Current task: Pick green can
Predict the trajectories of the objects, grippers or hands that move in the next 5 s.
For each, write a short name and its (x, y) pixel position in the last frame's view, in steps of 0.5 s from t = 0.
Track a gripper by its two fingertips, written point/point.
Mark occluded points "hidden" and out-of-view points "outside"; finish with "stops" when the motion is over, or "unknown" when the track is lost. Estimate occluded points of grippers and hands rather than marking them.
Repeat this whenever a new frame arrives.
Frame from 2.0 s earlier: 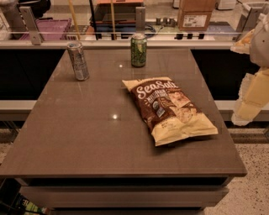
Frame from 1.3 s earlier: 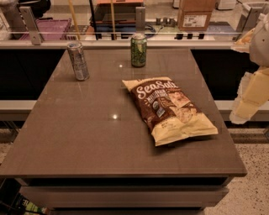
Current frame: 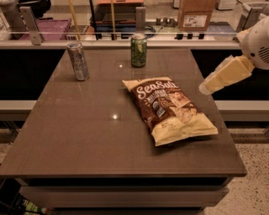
robot gripper with yellow fingers: (203, 90)/(237, 37) (188, 81)/(231, 39) (171, 76)/(219, 45) (169, 73)/(216, 44) (166, 67)/(209, 44) (159, 63)/(200, 43) (150, 60)/(188, 42) (143, 58)/(179, 42) (137, 58)/(170, 43) (133, 57)/(165, 43) (129, 55)/(159, 43)

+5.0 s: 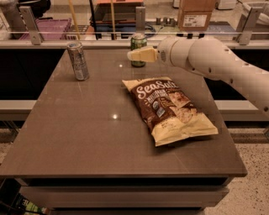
green soda can: (139, 50) (139, 50) (139, 50) (139, 50) (139, 50) (139, 50) (139, 49) (137, 49) (136, 50) (139, 43) (142, 36)
robot gripper with yellow fingers: (129, 55)/(159, 43) (126, 54)/(153, 41) (125, 52)/(149, 39) (126, 52)/(148, 40) (126, 51)/(146, 40) (129, 48)/(140, 41) (130, 47)/(136, 41) (129, 47)/(135, 41) (128, 47)/(134, 41) (131, 40)/(137, 34) (135, 33)/(140, 28)

